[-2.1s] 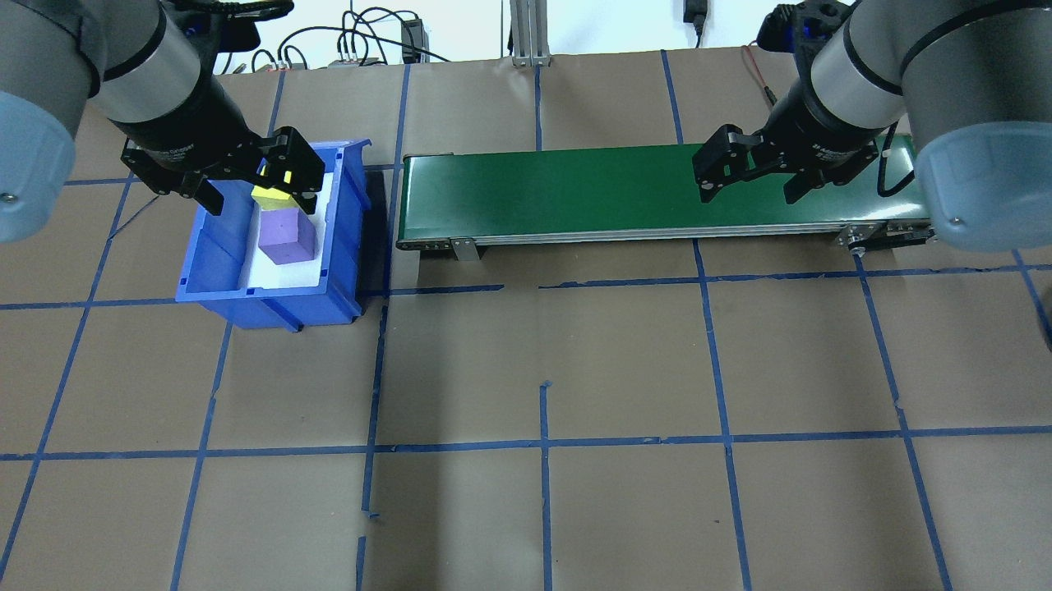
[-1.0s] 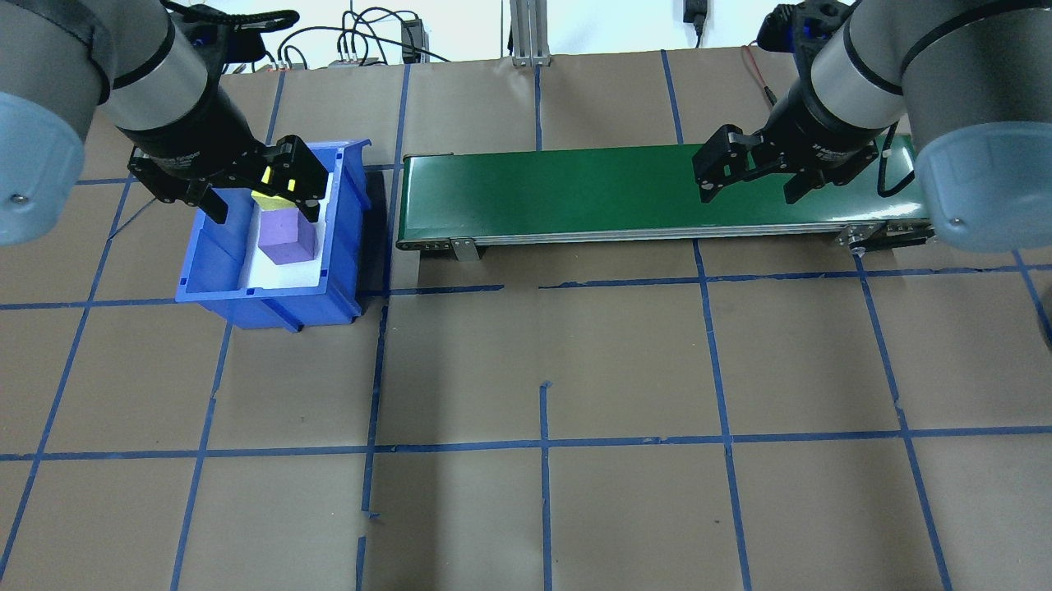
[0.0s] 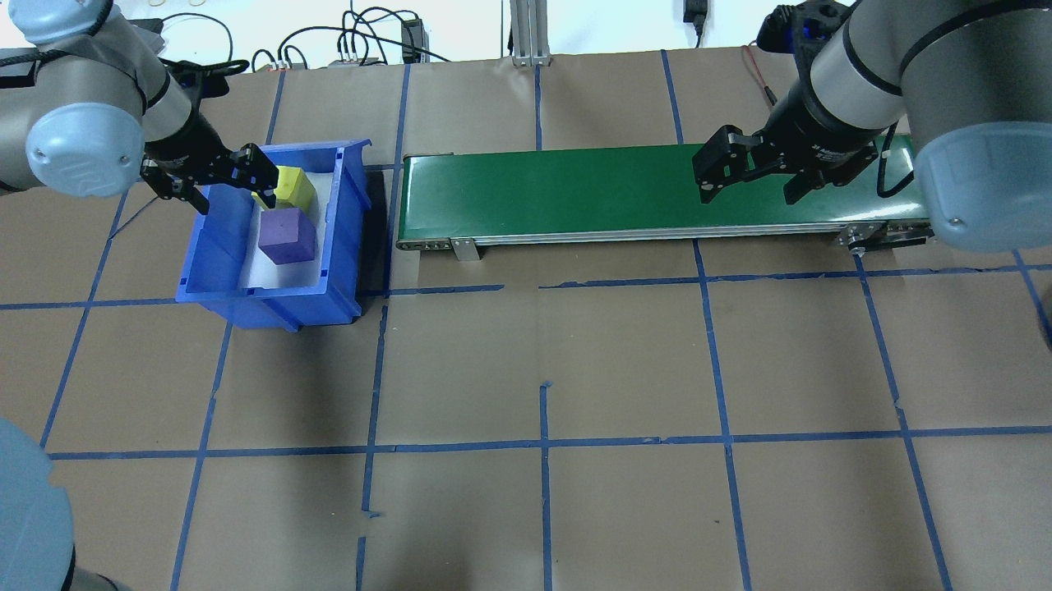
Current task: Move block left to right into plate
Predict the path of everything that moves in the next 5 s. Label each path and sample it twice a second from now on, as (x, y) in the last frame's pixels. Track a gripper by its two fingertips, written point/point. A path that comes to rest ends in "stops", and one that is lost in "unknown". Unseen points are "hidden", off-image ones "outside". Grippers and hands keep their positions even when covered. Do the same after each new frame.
purple cube: (286, 235) (286, 235) (286, 235) (286, 235) (286, 235) (286, 235) (277, 227) (263, 215) (294, 176) (375, 159) (420, 165)
robot's left gripper: (207, 207)/(270, 202) (235, 224)/(293, 214) (242, 225)/(299, 216) (252, 228)/(307, 219) (258, 232)/(312, 223) (273, 231)/(305, 226) (276, 224)/(295, 221) (259, 205)/(277, 203) (280, 163)/(300, 162) (363, 144)/(383, 143) (415, 150)/(433, 149)

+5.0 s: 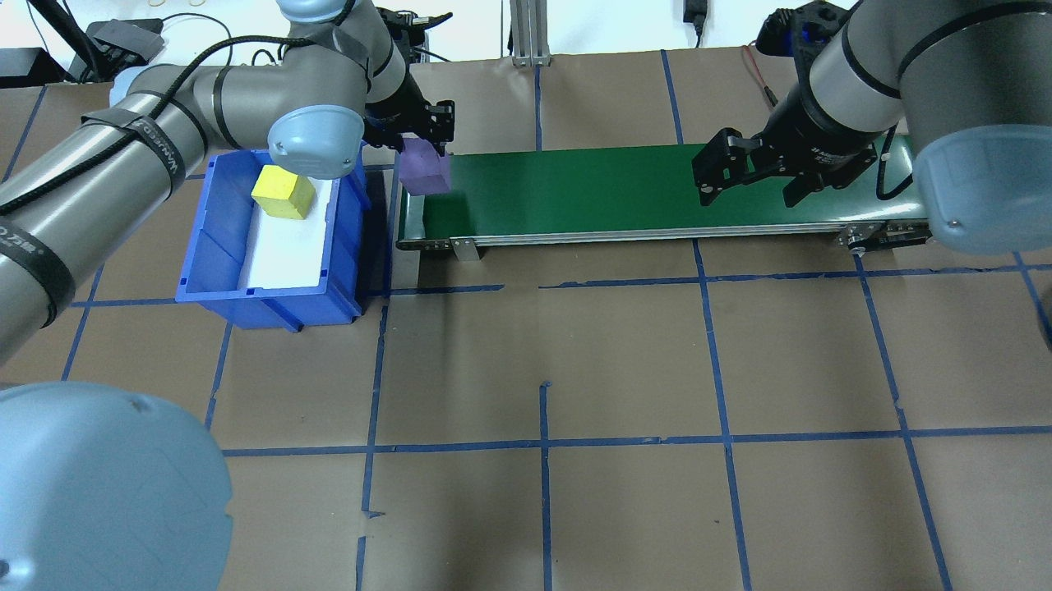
purple cube: (424, 166) (443, 179) (462, 181) (484, 180) (505, 178) (527, 177) (549, 176) (571, 175) (592, 174) (613, 173) (636, 172)
yellow cube: (283, 192) (283, 192) (283, 192) (283, 192) (283, 192) (283, 192) (283, 192) (283, 192) (283, 192) (284, 186) (287, 165)
robot's left gripper: (417, 152)/(435, 150) (410, 165)/(467, 158) (409, 156)/(469, 149) (317, 136)/(380, 132) (249, 152)/(307, 158) (250, 175)/(303, 183) (255, 177)/(307, 185) (257, 177)/(308, 186) (275, 186)/(302, 190) (282, 187)/(296, 190) (261, 159)/(277, 161)

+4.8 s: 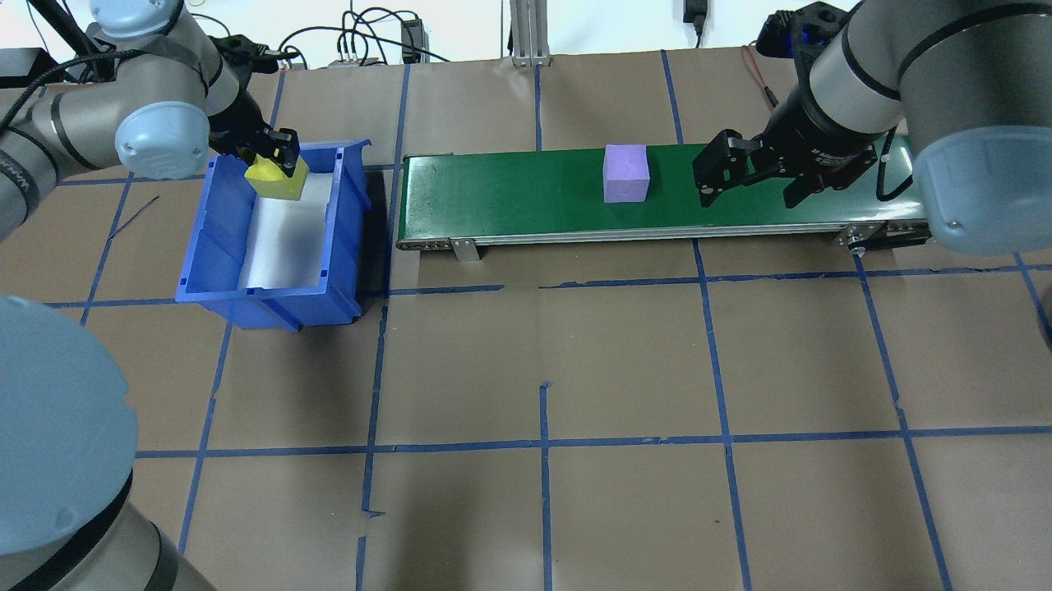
purple cube: (625, 172) (648, 172) (668, 171) (689, 171) (712, 170) (734, 169) (753, 169) (775, 168) (797, 166) (819, 164) (841, 164)
yellow cube: (276, 174) (298, 155) (373, 157) (423, 173) (443, 185) (456, 187) (473, 186) (494, 186) (514, 184) (535, 184) (556, 182)
robot's left gripper: (270, 170)/(285, 172) (278, 149)/(296, 150) (362, 144)/(381, 143) (425, 168)/(443, 167) (419, 180)/(463, 178) (414, 174)/(463, 172) (378, 163)/(433, 161) (281, 169)/(346, 168) (226, 183)/(302, 182) (192, 175)/(283, 178) (191, 182)/(282, 186)
robot's right gripper: (706, 199)/(785, 200) (706, 199)/(784, 201) (706, 199)/(784, 201) (706, 199)/(784, 201) (706, 199)/(784, 201) (706, 200)/(784, 201) (706, 200)/(784, 201) (710, 196)/(789, 198) (752, 188)/(830, 196) (831, 149)/(902, 161) (862, 149)/(922, 158)

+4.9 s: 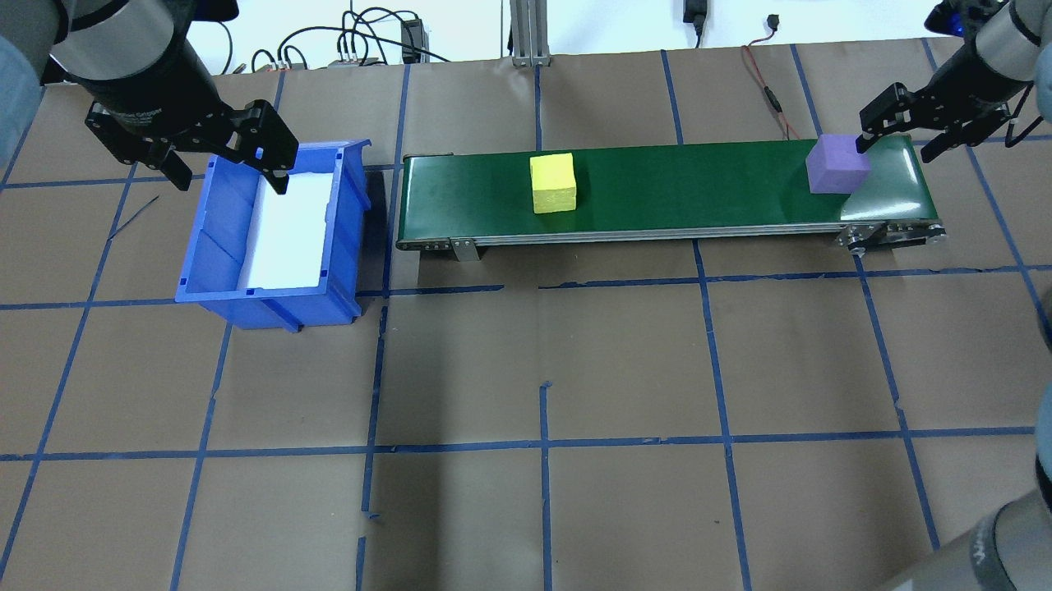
purple cube: (837, 164) (855, 164) (857, 164) (861, 166) (930, 181) (986, 194) hidden hidden hidden hidden hidden
yellow cube: (552, 182) (574, 182) (596, 182) (615, 181) (637, 180) (659, 178) (682, 177) (706, 176) (729, 176) (752, 174) (774, 173)
robot's right gripper: (862, 147)/(923, 156) (846, 154)/(896, 163) (841, 164)/(859, 167) (852, 168)/(855, 169) (877, 167)/(880, 168) (1008, 209)/(1011, 210) outside outside outside outside outside

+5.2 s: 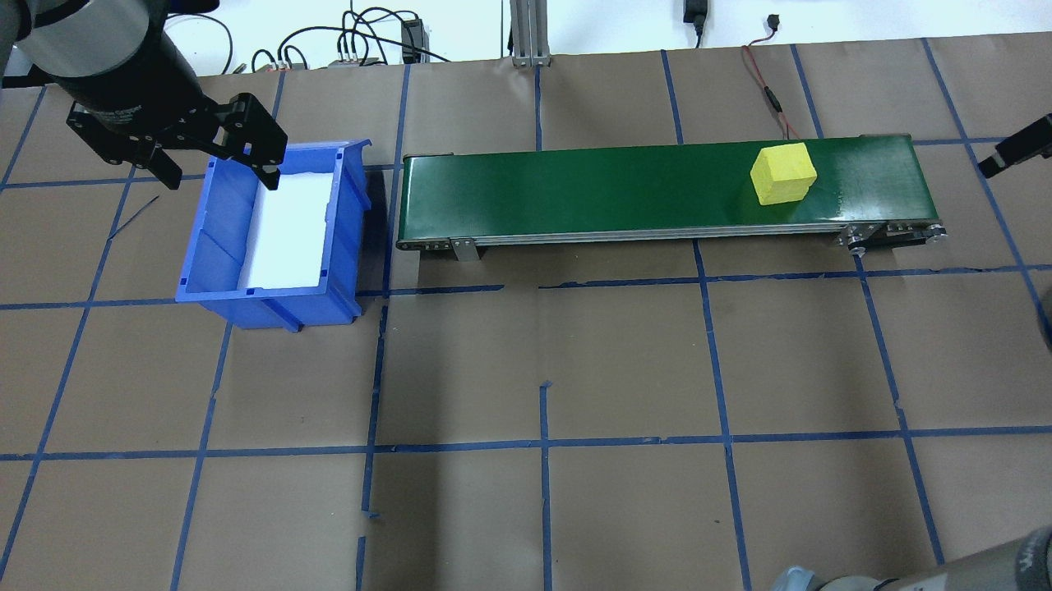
yellow cube: (782, 172) (805, 172) (827, 171) (845, 174) (867, 185) (970, 219) (1050, 273) hidden hidden hidden hidden
robot's right gripper: (1000, 174)/outside (868, 152)/(919, 146) (829, 139)/(875, 142) (819, 163)/(845, 165) (840, 182)/(856, 182) (942, 208)/(963, 208) outside outside outside outside outside

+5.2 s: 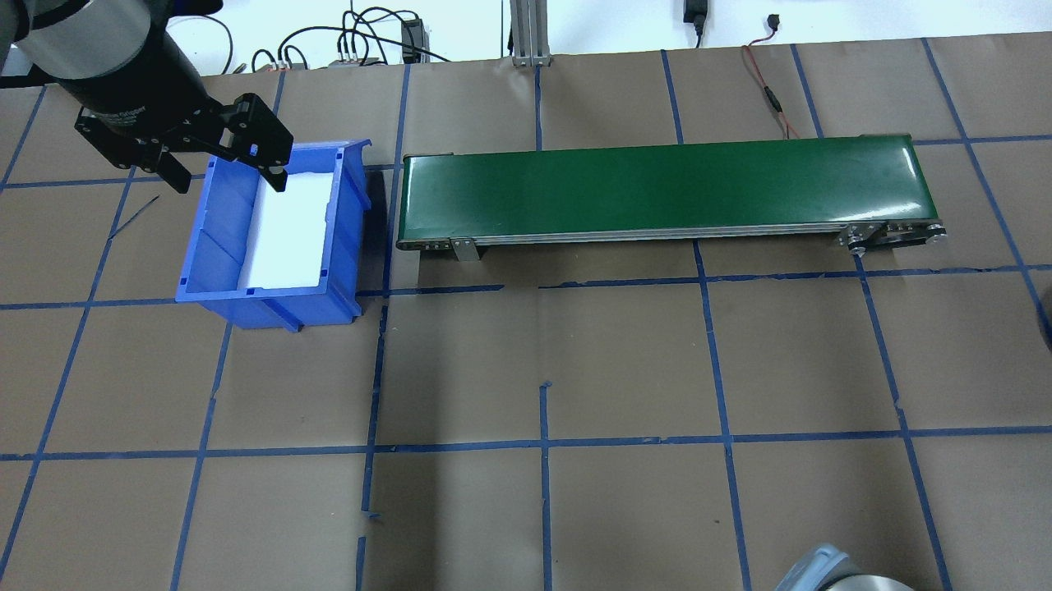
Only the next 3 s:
robot's right gripper: outside (929, 177)/(1014, 169) (750, 131)/(838, 130) (735, 125)/(821, 125) (732, 128)/(818, 136) (730, 134)/(816, 142) (730, 138)/(815, 146)

